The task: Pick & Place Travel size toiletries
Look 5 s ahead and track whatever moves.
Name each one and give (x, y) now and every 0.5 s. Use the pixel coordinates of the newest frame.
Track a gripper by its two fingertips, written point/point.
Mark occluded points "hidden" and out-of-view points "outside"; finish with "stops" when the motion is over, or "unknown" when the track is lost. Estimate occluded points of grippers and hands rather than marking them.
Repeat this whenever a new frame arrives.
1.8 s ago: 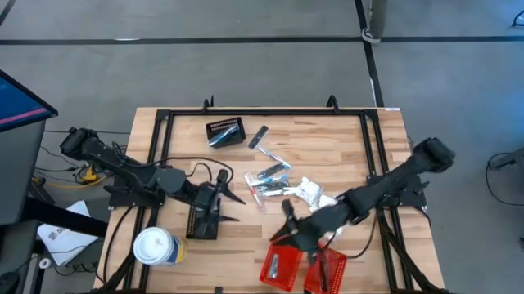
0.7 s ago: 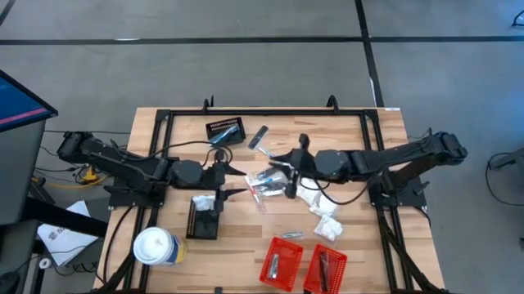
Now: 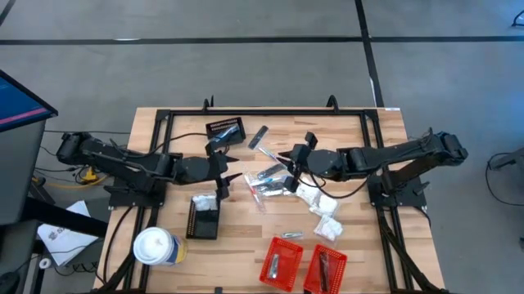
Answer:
clear bag of white floss picks: (308, 191) (308, 191) (308, 191) (308, 191) (308, 191) (308, 191) (308, 191) (308, 191) (307, 190) (306, 189) (292, 158)
robot's right gripper: (278, 155)/(280, 152) (314, 151)/(316, 150) (307, 165)/(309, 164) (311, 166)/(311, 165) (310, 176)/(311, 175) (318, 186)/(321, 182) (313, 183)/(320, 174) (311, 187)/(317, 179) (310, 189)/(315, 181) (308, 188)/(310, 185) (300, 158)/(300, 158)

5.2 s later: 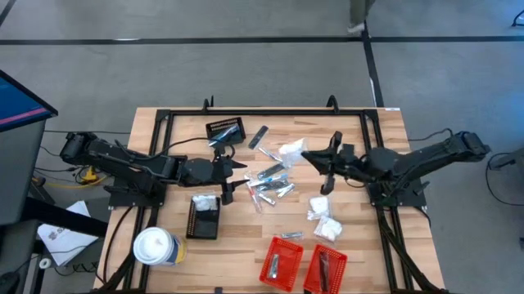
clear bag of white floss picks: (293, 152) (292, 163) (278, 204) (272, 244) (283, 277) (258, 281) (250, 276) (255, 267) (265, 259) (258, 211) (252, 190)
robot's left gripper: (248, 167)/(250, 180) (253, 189)/(251, 204) (243, 203)/(243, 213) (240, 231)/(235, 241) (220, 255)/(210, 261) (225, 254)/(213, 261) (233, 245)/(222, 253) (236, 234)/(227, 242) (233, 234)/(224, 243) (248, 202)/(245, 212) (245, 182)/(246, 192)
robot's right gripper: (302, 153)/(302, 153) (299, 164)/(299, 164) (258, 198)/(258, 198) (287, 242)/(287, 242) (293, 277)/(293, 277) (258, 281)/(258, 281) (253, 278)/(253, 278) (261, 259)/(261, 259) (269, 255)/(269, 255) (280, 203)/(280, 203) (259, 184)/(259, 184)

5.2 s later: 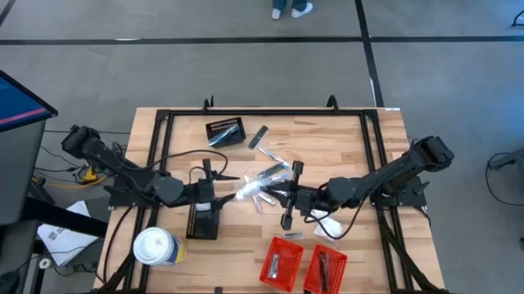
clear bag of white floss picks: (250, 189) (243, 180) (242, 180) (241, 182) (239, 185) (235, 189) (239, 211) (247, 225) (250, 227) (251, 226) (253, 222)
robot's left gripper: (241, 178)/(243, 191) (237, 174)/(240, 197) (237, 177)/(240, 193) (243, 179)/(244, 187) (240, 184)/(240, 187) (234, 183)/(235, 186) (238, 207)/(238, 208) (244, 222)/(244, 222) (248, 225)/(247, 225) (249, 223)/(248, 223) (253, 211)/(253, 211)
robot's right gripper: (260, 187)/(260, 187) (254, 182)/(254, 182) (253, 180)/(253, 180) (252, 181)/(252, 181) (254, 189)/(255, 185) (259, 192)/(262, 177) (263, 185)/(262, 179) (263, 203)/(262, 197) (264, 210)/(263, 200) (264, 217)/(262, 206) (264, 215)/(263, 207)

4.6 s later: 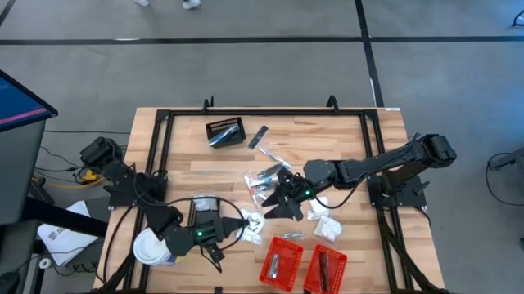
clear bag of white floss picks: (251, 226) (253, 220) (255, 215) (255, 211) (255, 208) (255, 206) (255, 208) (255, 212) (255, 217) (252, 218) (248, 216)
robot's left gripper: (249, 221)/(249, 221) (254, 211)/(253, 211) (254, 210)/(253, 211) (244, 197)/(246, 201) (224, 185)/(227, 190) (211, 181)/(211, 187) (228, 202)/(226, 211) (251, 211)/(246, 226) (251, 206)/(247, 220) (253, 207)/(250, 218) (251, 214)/(251, 215)
robot's right gripper: (264, 217)/(262, 207) (264, 215)/(262, 207) (263, 211)/(263, 210) (264, 210)/(264, 210) (262, 208)/(262, 208) (264, 203)/(264, 203) (262, 203)/(262, 203) (263, 221)/(263, 221) (260, 217)/(260, 217) (261, 216)/(261, 216) (259, 211)/(259, 211)

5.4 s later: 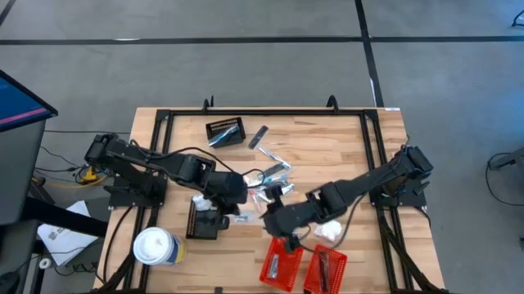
clear bag of white floss picks: (244, 214) (217, 212) (204, 205) stops
robot's left gripper: (238, 214)/(238, 214) (215, 214)/(215, 214) (198, 204)/(198, 204) (202, 209)/(202, 209) (205, 203)/(205, 205) (202, 196)/(202, 207) (217, 192)/(216, 202) (236, 187)/(233, 198) (240, 193)/(238, 204) (241, 193)/(239, 204) (247, 190)/(245, 201)
robot's right gripper: (263, 227)/(260, 218) (274, 248)/(267, 233) (270, 239)/(264, 224) (270, 236)/(264, 221) (270, 236)/(264, 221) (271, 236)/(265, 221) (273, 235)/(267, 220) (278, 223)/(272, 207) (267, 196)/(265, 179) (266, 187)/(265, 171) (276, 180)/(276, 163)

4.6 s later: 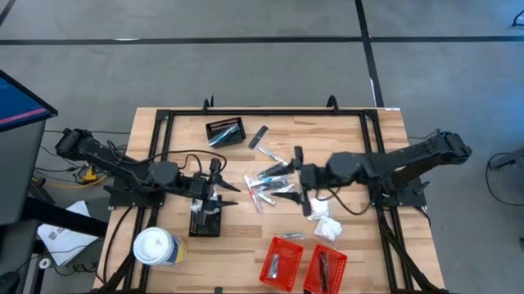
robot's left gripper: (241, 193)/(239, 204) (251, 193)/(248, 204) (257, 199)/(254, 209) (255, 185)/(255, 195) (253, 178)/(253, 188) (240, 169)/(241, 178) stops
robot's right gripper: (271, 191)/(270, 174) (277, 181)/(276, 164) (289, 180)/(285, 163) (293, 192)/(288, 175) (290, 191)/(285, 175) (282, 186)/(284, 174) (289, 195)/(293, 185) (282, 224)/(275, 213) (281, 221)/(276, 208) (282, 214)/(280, 203) (282, 195)/(282, 188)

